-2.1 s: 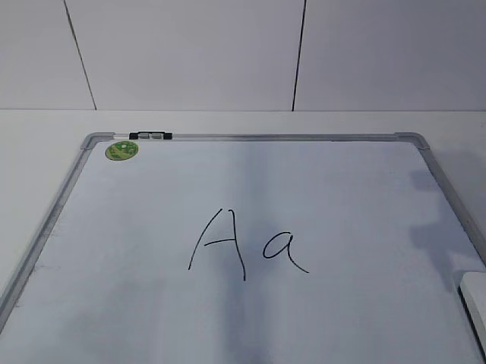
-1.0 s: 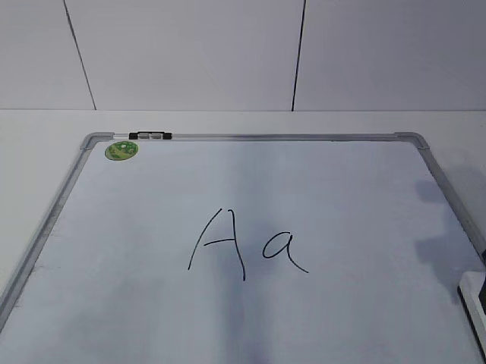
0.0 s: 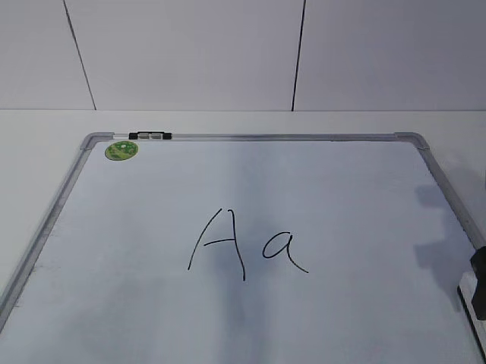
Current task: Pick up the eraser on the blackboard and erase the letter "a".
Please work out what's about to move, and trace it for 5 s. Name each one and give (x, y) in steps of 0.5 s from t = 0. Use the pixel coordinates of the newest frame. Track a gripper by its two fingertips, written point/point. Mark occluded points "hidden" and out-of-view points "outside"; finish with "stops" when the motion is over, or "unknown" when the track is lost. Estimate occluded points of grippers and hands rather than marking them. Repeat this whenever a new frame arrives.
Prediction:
white eraser with black felt: (484, 320) (484, 320) (484, 320) (484, 320) (484, 320) (484, 320) (484, 320) (484, 320) (484, 314) (484, 302) (484, 295)
robot's right gripper: outside outside (484, 345)/outside (484, 347)/outside outside outside outside outside outside (483, 317)/outside (483, 320)/outside

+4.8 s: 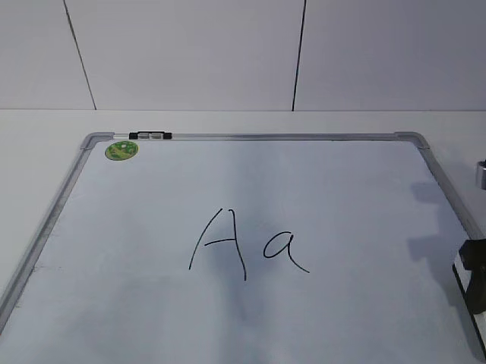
white eraser with black felt: (484, 303) (484, 277) (483, 274) (477, 278) (476, 282) (473, 280) (469, 278) stops
robot's left gripper: outside outside outside outside outside outside/(18, 204) (33, 195)/(53, 192) (25, 213)/(46, 209) (27, 210)/(48, 207) (33, 223)/(53, 222) (33, 228)/(53, 226)
robot's right gripper: (481, 319)/outside (471, 285)/outside (459, 279)/outside (451, 280)/outside (456, 290)/outside (447, 284)/outside (442, 282)/outside stops

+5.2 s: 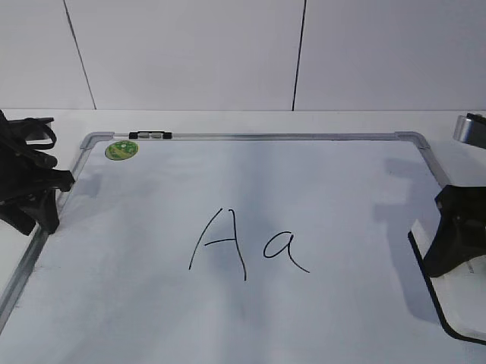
white eraser with black felt: (464, 278) (462, 278) (462, 278) (462, 278) (462, 278) (462, 278) (462, 278) (461, 278) (439, 260) (399, 228) (346, 231)
robot's left gripper: (34, 231)/(54, 230) (32, 231)/(50, 230) (33, 231)/(49, 230) (33, 231)/(49, 230) (32, 231)/(48, 230) (29, 231)/(45, 230) stops
robot's right gripper: (437, 281)/outside (434, 280)/outside (434, 280)/outside (434, 280)/outside (434, 280)/outside (433, 280)/(484, 289) (433, 280)/(484, 289) (433, 280)/(484, 289) (429, 292)/(480, 300) (396, 228)/(443, 225) (316, 233)/(356, 222)

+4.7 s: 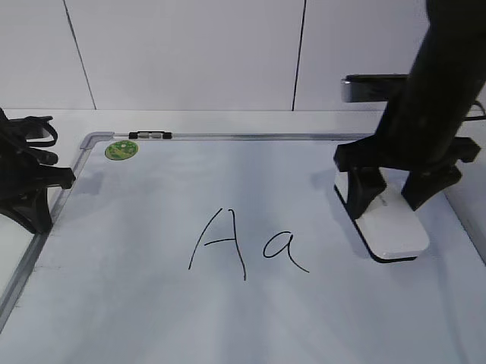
white eraser with black felt: (381, 215) (329, 240) (323, 247) (316, 246) (306, 246) (296, 249) (285, 254) (289, 252) (303, 244) (300, 247) (295, 252)
robot's right gripper: (356, 217)/(399, 211) (302, 247)/(341, 234) (300, 253)/(339, 240) (292, 250)/(330, 238) (281, 250)/(319, 239) (271, 253)/(309, 241) (262, 260)/(300, 246) (269, 258)/(307, 245) (285, 249)/(324, 239) (277, 257)/(314, 242) (269, 262)/(306, 245)

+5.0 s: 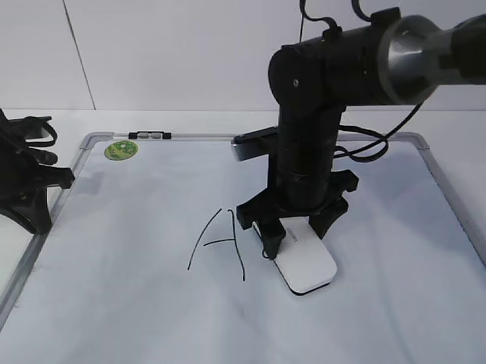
white eraser with black felt: (295, 252) (288, 260) (286, 262) (295, 256) (308, 249) (300, 257) (267, 224) (312, 176) (357, 143) (432, 160) (459, 197)
robot's right gripper: (269, 262)/(306, 245) (264, 269)/(301, 250) (262, 273)/(300, 253) (278, 261)/(317, 248) (288, 255)/(327, 244) (274, 269)/(311, 251) (244, 227)/(282, 211) (290, 177)/(328, 168) (337, 141)/(378, 135) (411, 165)/(457, 162) (432, 200)/(480, 197)

